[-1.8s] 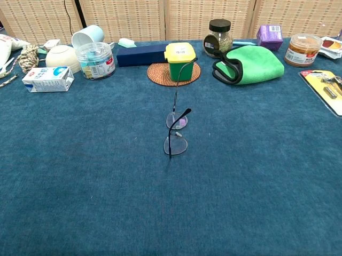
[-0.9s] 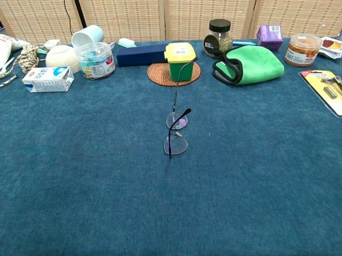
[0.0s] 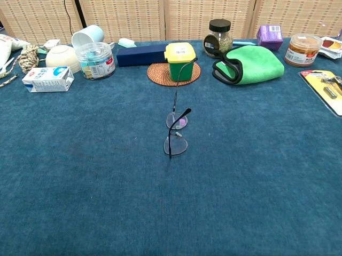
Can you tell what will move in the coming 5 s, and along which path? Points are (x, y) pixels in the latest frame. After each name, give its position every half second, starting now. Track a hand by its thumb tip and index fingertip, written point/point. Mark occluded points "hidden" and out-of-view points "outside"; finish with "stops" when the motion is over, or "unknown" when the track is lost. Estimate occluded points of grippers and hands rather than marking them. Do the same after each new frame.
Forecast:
thin-framed eyeglasses: (176, 122) (176, 122) (176, 122) (176, 122) (176, 122) (176, 122) (176, 122) (170, 119) (157, 119) (139, 129) (135, 132)
five-fingered robot hand: outside (18, 92)/(51, 49) (57, 95)/(90, 52) (103, 120)/(146, 74) (127, 138)/(176, 97) (154, 163)/(217, 135) (168, 157)/(228, 142) (138, 142)/(190, 124) (101, 140)/(148, 118) (67, 154)/(112, 130) (86, 154)/(126, 122)

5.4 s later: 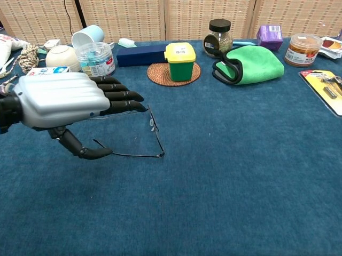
thin-framed eyeglasses: (135, 132) (135, 132) (135, 132) (135, 132) (136, 132) (130, 135) (122, 140) stops
five-fingered robot hand: (112, 151)/(146, 110) (133, 154)/(165, 117) (132, 156)/(170, 121) (134, 158)/(170, 125) (136, 157)/(165, 131) (137, 153)/(151, 139) (129, 148)/(146, 131) (107, 135)/(149, 100) (65, 127)/(107, 94) (60, 138)/(100, 108) (72, 145)/(112, 116)

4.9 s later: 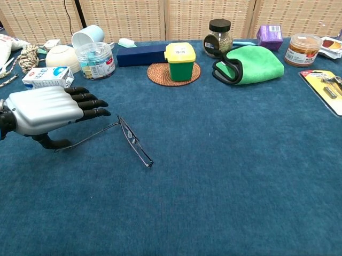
thin-framed eyeglasses: (122, 140) (128, 143) (132, 145) (132, 145) (133, 143) (126, 137) (111, 131) stops
five-fingered robot hand: (71, 143)/(110, 115) (80, 151)/(122, 118) (100, 153)/(145, 117) (134, 154)/(180, 116) (160, 147)/(199, 109) (150, 127)/(181, 90) (130, 120)/(159, 83) (111, 120)/(143, 79) (86, 131)/(123, 87) (74, 149)/(113, 109) (81, 153)/(116, 115)

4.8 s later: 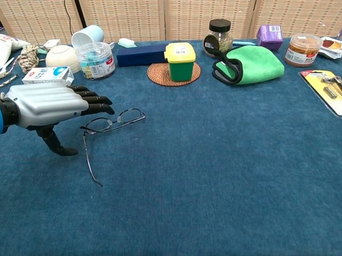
thin-framed eyeglasses: (108, 131) (109, 131) (110, 131) (108, 129) (100, 133) (89, 156) (101, 155) stops
five-fingered robot hand: (77, 152)/(114, 113) (85, 154)/(117, 118) (90, 151)/(115, 122) (88, 146)/(112, 123) (84, 143)/(102, 132) (83, 147)/(93, 141) (89, 139)/(125, 115) (99, 138)/(133, 103) (119, 133)/(141, 100) (122, 119)/(144, 102) (105, 123)/(134, 107)

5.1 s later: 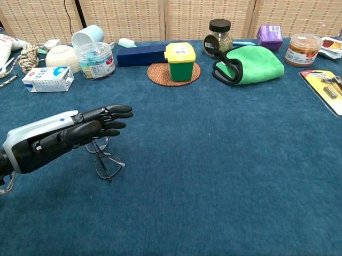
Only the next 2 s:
five-fingered robot hand: (102, 125)/(131, 109) (103, 131)/(130, 115) (90, 110)/(121, 97) (15, 73)/(35, 61) outside

